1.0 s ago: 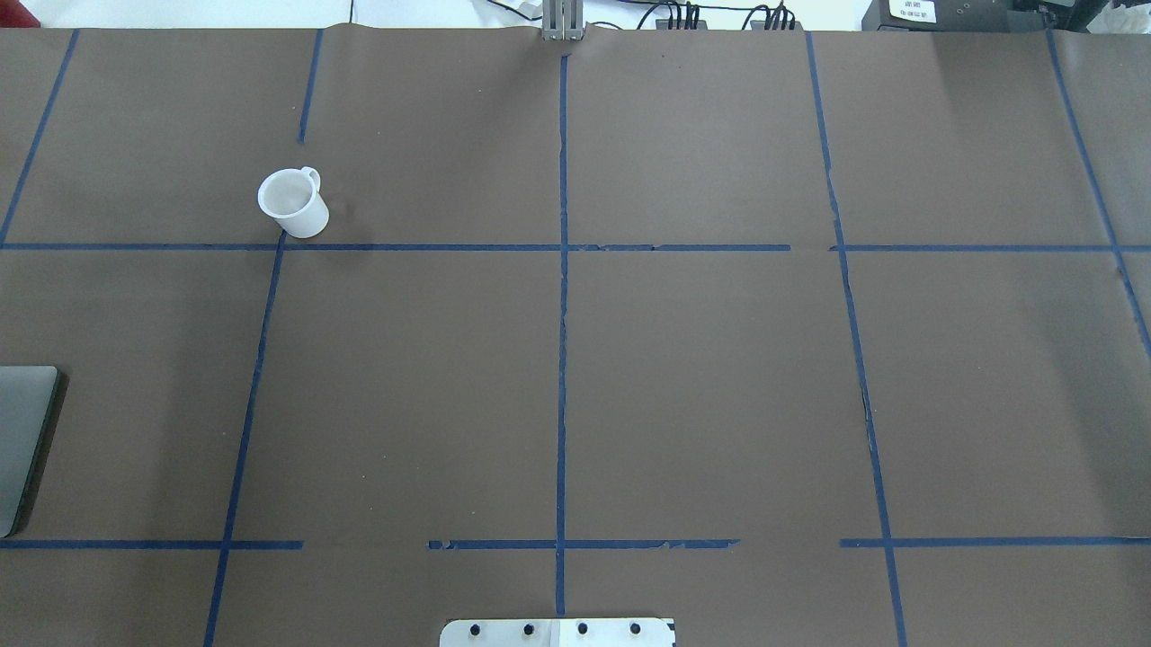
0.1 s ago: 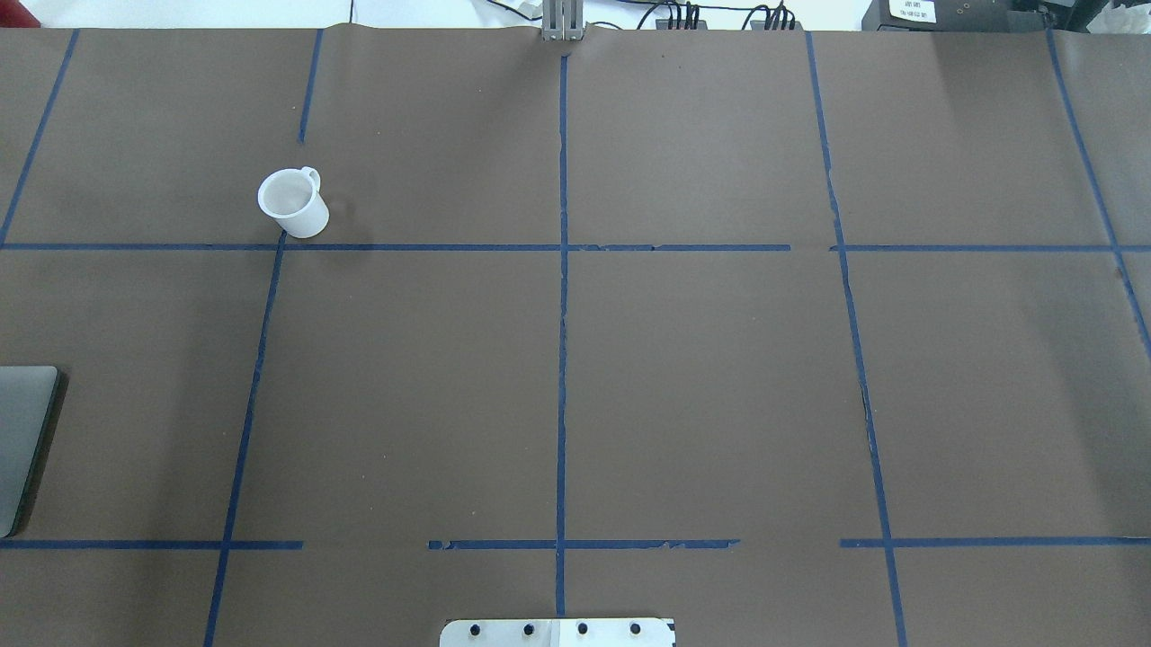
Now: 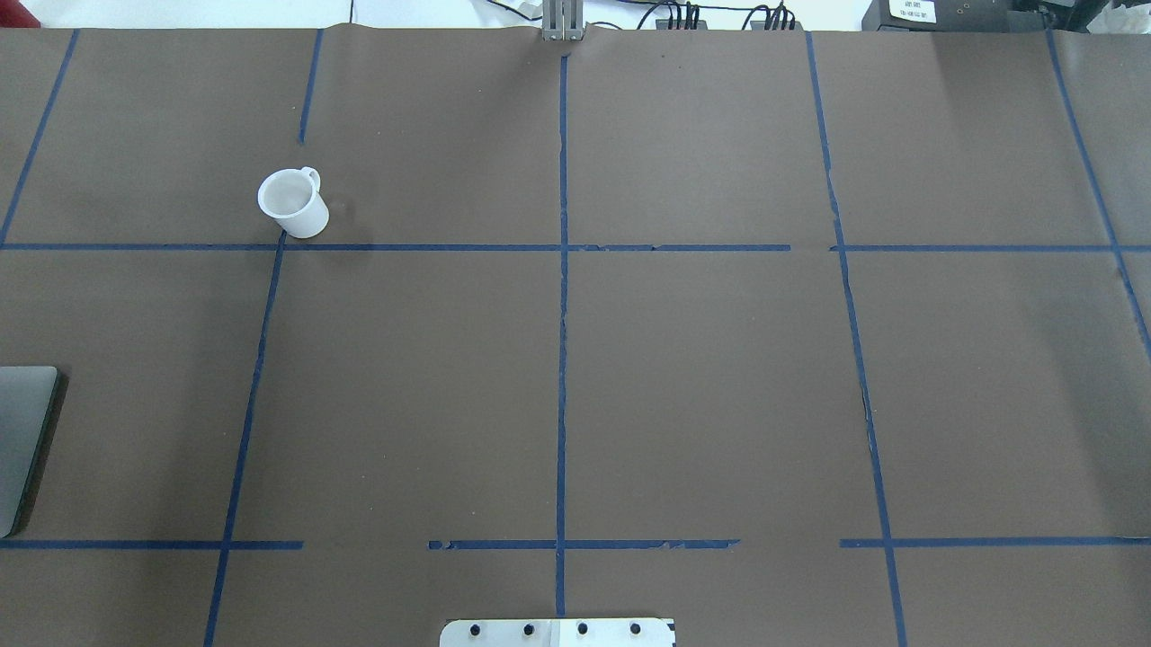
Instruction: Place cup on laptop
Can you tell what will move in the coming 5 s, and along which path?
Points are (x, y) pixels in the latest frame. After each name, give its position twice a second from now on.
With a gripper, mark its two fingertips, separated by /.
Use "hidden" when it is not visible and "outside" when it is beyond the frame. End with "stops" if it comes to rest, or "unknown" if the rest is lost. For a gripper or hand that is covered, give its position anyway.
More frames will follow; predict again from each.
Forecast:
white cup with handle: (293, 203) (293, 203) (293, 203) (293, 204) (292, 205) (291, 206) (267, 190) (174, 163) (47, 194) hidden hidden
robot's left gripper: outside outside (120, 144)/(176, 167) (254, 142)/(310, 159) (280, 175)/(332, 189) (304, 190)/(326, 196) (297, 176)/(307, 178) (193, 144)/(204, 144) (27, 203)/(40, 203) outside outside

